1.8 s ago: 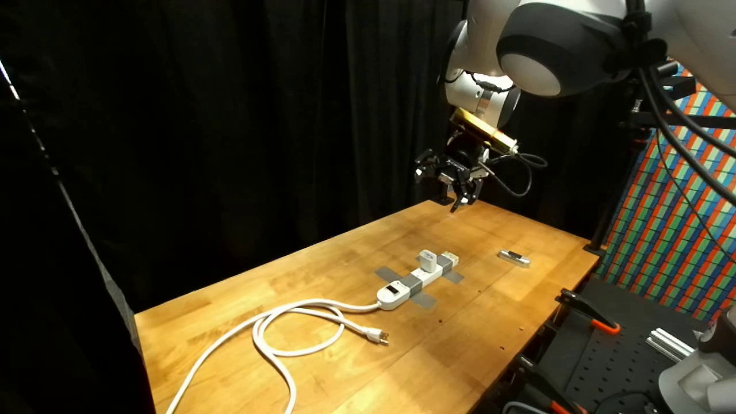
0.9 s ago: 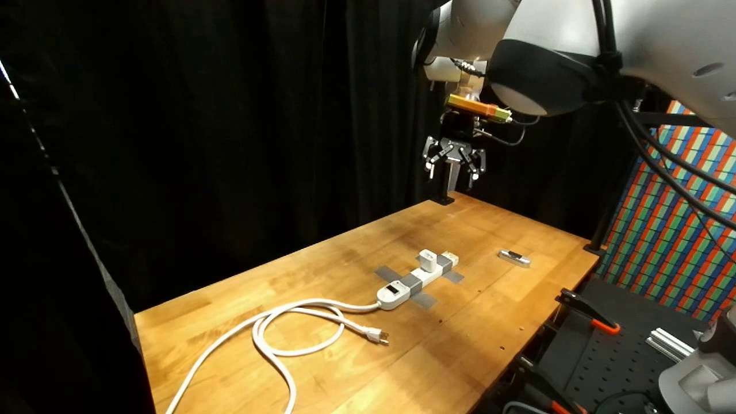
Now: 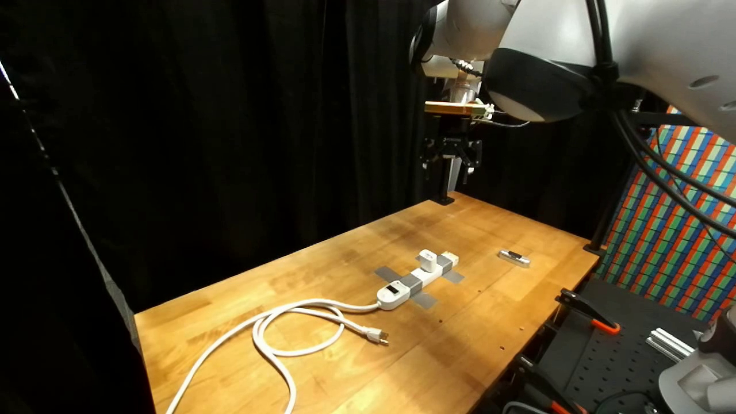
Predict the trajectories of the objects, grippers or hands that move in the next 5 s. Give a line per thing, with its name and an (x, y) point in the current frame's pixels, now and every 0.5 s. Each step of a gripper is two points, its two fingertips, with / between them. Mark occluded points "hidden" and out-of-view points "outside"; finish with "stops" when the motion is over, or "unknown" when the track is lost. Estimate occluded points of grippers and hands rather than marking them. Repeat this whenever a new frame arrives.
gripper: (465, 182)/(430, 179) (450, 184)/(420, 173) (454, 190)/(430, 178) (459, 204)/(450, 203) (457, 208)/(454, 208) (439, 210)/(436, 209) (447, 222)/(444, 221) (442, 239)/(439, 238) (435, 242)/(433, 241) (429, 245)/(427, 244) (434, 252)/(432, 251)

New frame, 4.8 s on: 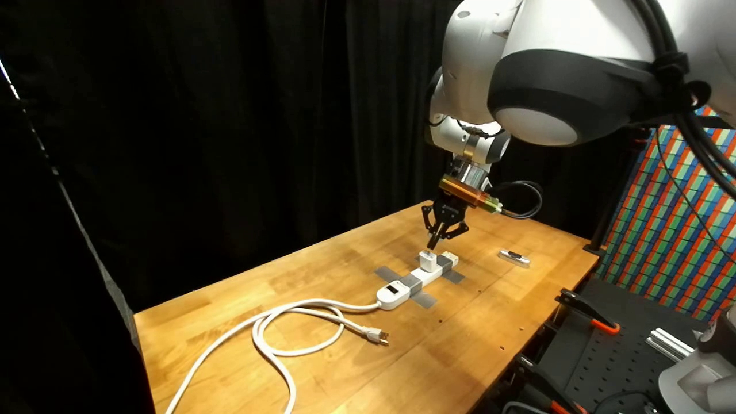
gripper: (432, 249)/(430, 248) (437, 255)/(434, 254) (441, 256)/(439, 255) (441, 256)/(438, 255) (421, 236)/(418, 235) (430, 219)/(427, 219) (459, 237)/(456, 237) (472, 249)/(469, 250) (459, 243)/(456, 243) (428, 241)/(427, 241) (431, 243)/(429, 243)

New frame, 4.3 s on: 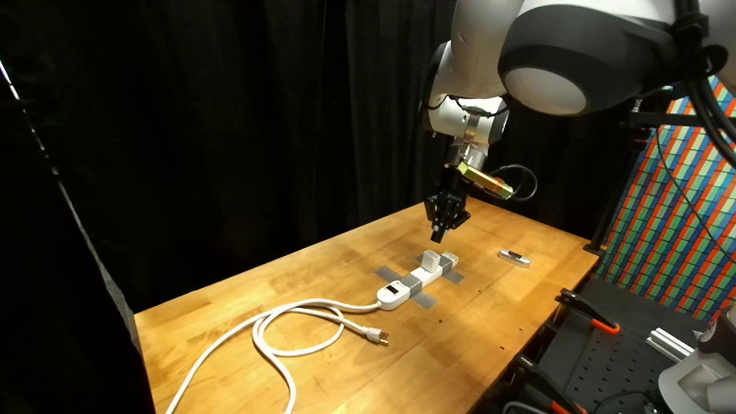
gripper: (439, 243)/(436, 242) (426, 241)/(424, 240) (441, 247)/(438, 247) (443, 255)/(441, 254) (435, 254)/(433, 253) (433, 253)/(431, 252) (433, 254)/(431, 253) (433, 254)/(431, 253) (439, 257)/(430, 254) (439, 257)/(429, 253) (415, 243)/(411, 241)

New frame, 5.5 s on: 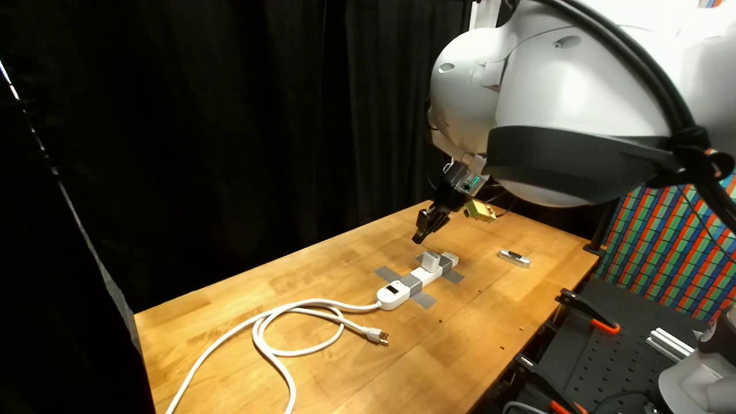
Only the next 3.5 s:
gripper: (418, 243)/(416, 243) (424, 246)/(422, 247) (428, 250)/(425, 251) (430, 252)/(428, 252) (430, 253)/(428, 253) (431, 254)/(428, 254) (436, 270)/(423, 269) (427, 258)/(405, 256)

